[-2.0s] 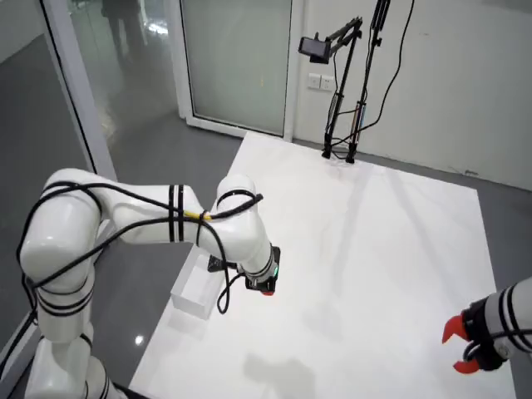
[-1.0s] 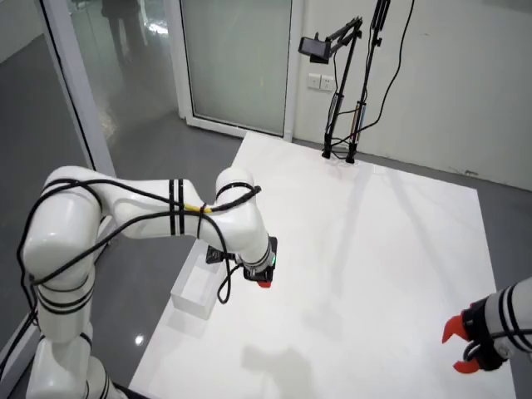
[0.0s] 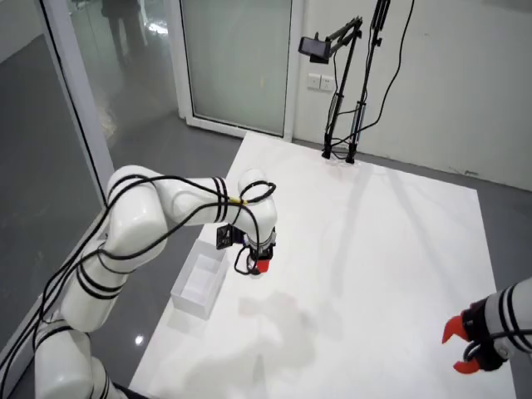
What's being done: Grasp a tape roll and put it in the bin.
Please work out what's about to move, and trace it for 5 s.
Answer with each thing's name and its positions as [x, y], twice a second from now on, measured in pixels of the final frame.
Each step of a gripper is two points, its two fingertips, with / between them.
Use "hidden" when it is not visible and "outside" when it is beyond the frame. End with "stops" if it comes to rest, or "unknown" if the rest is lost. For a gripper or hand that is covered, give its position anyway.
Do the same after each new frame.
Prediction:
black tape roll: [255, 266] [255, 266] [255, 266] [255, 266] [255, 266] [255, 266] [255, 266] [259, 262] [250, 252] [234, 241] [216, 234]
gripper: [265, 245]/[265, 271] [253, 242]/[254, 267] [253, 247]/[255, 272] [257, 250]/[259, 274] [259, 255]/[261, 277] [260, 258]/[261, 280] [260, 268]/[260, 277] [261, 272]/[261, 273] [269, 255]/[269, 255] [252, 241]/[252, 241] [217, 240]/[217, 240]

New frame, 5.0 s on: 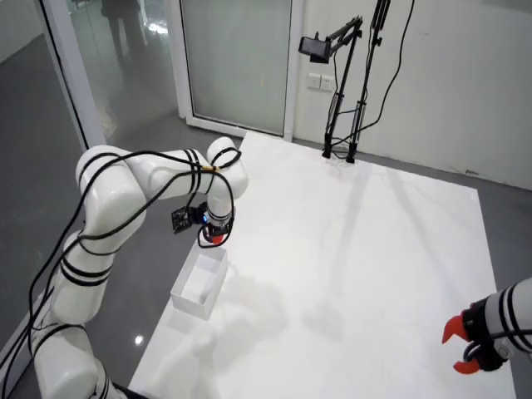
black tape roll: [216, 234] [208, 254] [205, 270] [202, 280] [199, 290] [197, 296] [197, 296] [197, 296] hidden hidden hidden
gripper: [217, 240]/[217, 240] [211, 261]/[211, 262] [207, 277]/[207, 278] [204, 271]/[207, 286] [208, 278]/[208, 278] [213, 266]/[213, 266] [225, 257]/[225, 257] [237, 271]/[237, 271] [242, 309]/[242, 309] [241, 327]/[241, 327] [240, 319]/[240, 319]

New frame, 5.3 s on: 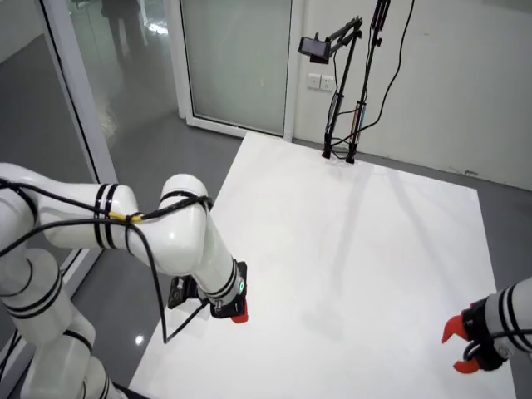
gripper: [240, 312]/[240, 312] [239, 294]/[239, 294] [236, 275]/[236, 275] stops

